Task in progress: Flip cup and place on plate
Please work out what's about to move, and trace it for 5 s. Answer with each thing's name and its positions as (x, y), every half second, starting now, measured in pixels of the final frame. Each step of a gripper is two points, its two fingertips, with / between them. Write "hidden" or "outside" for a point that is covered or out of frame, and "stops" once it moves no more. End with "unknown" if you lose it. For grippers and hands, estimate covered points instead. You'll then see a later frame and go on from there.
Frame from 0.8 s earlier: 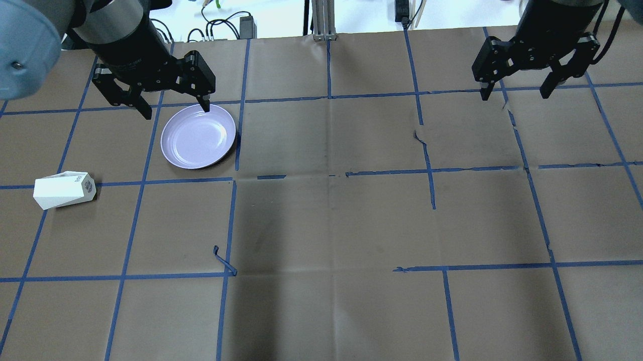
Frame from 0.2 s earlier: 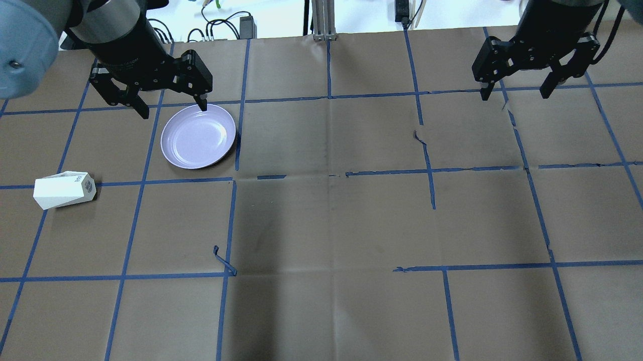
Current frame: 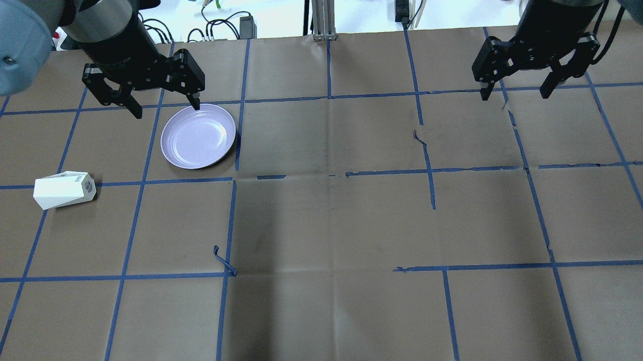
white faceted cup: (64, 190) (64, 190) (64, 190) (64, 190) (64, 190) (64, 190) (64, 190) (64, 190) (60, 186) (51, 180) (64, 153)
robot's left gripper: (142, 113)/(195, 105) (53, 104)/(103, 95) outside outside outside outside (29, 194)/(19, 182) (47, 197)/(32, 187) (50, 187)/(41, 181) (37, 175)/(36, 174) outside

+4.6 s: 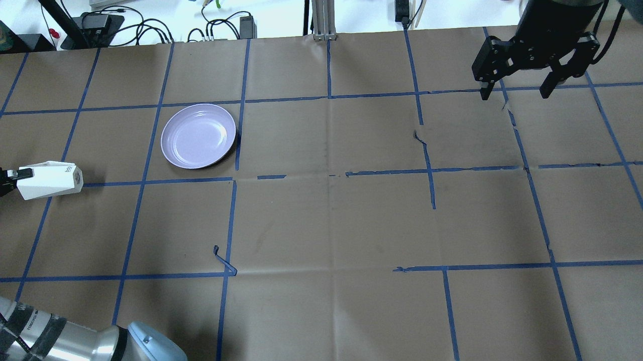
white faceted cup: (50, 179) (67, 149) (83, 119) (100, 89) (137, 93) (157, 111) (170, 121) (178, 126) (186, 131) stops
robot's left gripper: (32, 172)/(31, 171) outside (5, 99)/(6, 98) (101, 69)/(103, 69) (169, 68)/(171, 68) (179, 92)/(181, 92) (189, 114)/(190, 114) (198, 117)/(200, 117) (191, 122)/(208, 123) (167, 116)/(205, 117) (141, 109)/(186, 108)

